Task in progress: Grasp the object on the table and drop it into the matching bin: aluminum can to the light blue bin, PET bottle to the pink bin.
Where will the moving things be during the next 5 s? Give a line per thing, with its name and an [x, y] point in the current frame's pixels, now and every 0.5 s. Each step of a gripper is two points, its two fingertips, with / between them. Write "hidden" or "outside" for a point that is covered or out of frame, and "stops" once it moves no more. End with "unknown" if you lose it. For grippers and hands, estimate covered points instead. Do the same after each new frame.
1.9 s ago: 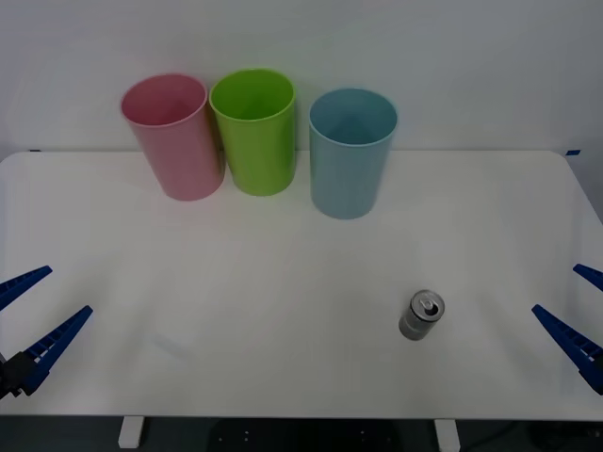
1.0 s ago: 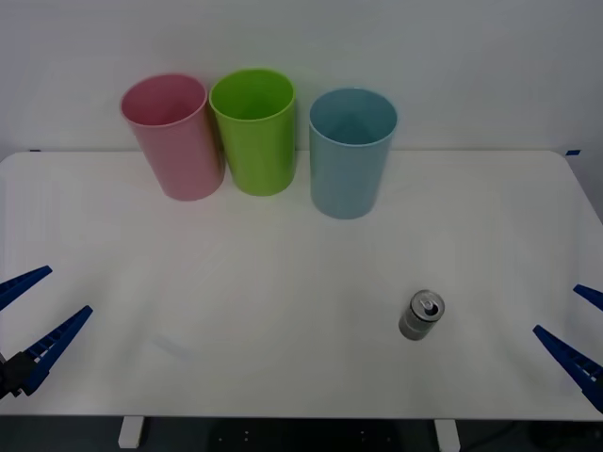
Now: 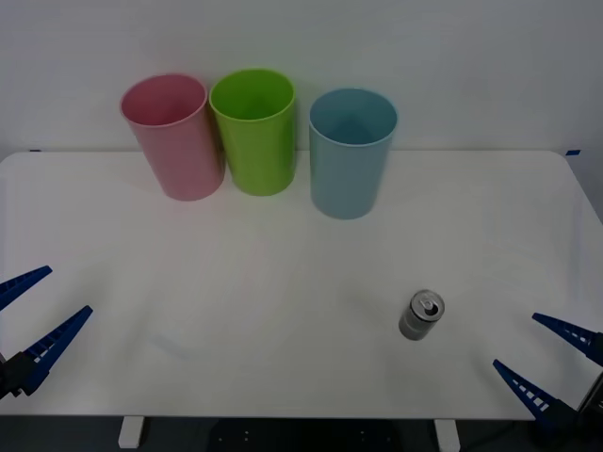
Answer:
aluminum can: [421, 315] [421, 315] [421, 315] [421, 315] [421, 315] [421, 314] [423, 314] [425, 300] [427, 287] [436, 251] [451, 214]
robot's right gripper: [501, 362]/[537, 319] [469, 356]/[502, 314] [443, 349]/[477, 307] [416, 339]/[451, 299] [396, 328]/[432, 291] [388, 325]/[425, 288] [400, 314]/[418, 296] [409, 302]/[412, 299] [412, 283]/[415, 280] [419, 241]/[422, 239] [433, 205]/[437, 202]

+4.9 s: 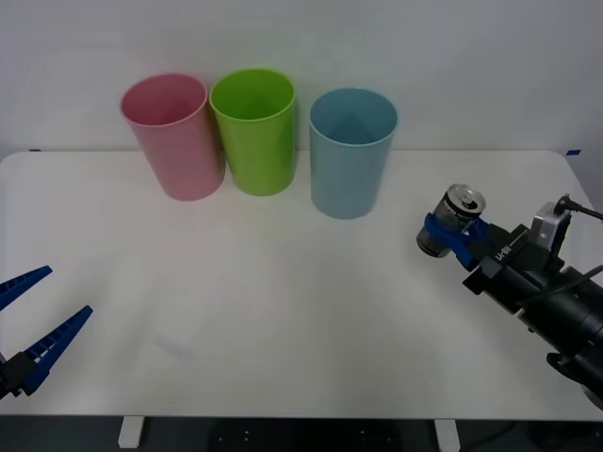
aluminum can: [450, 220] [458, 172] [432, 136] [403, 102] [388, 90] [373, 80] [358, 70] hidden hidden hidden hidden
robot's right gripper: [432, 210]/[435, 207] [438, 161]/[442, 159] [412, 122]/[415, 119] [383, 94]/[387, 91] [358, 71]/[361, 69] [343, 63]/[347, 61] [343, 61]/[347, 60] [330, 65]/[365, 51] [334, 73]/[376, 54] [357, 90]/[397, 66] [393, 134]/[431, 103]

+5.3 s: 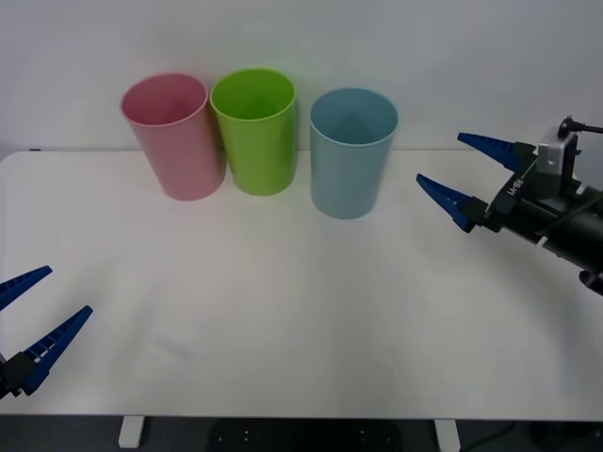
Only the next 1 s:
robot's right gripper: [422, 176]/[459, 140] [456, 240]/[493, 192] [474, 285]/[512, 236]

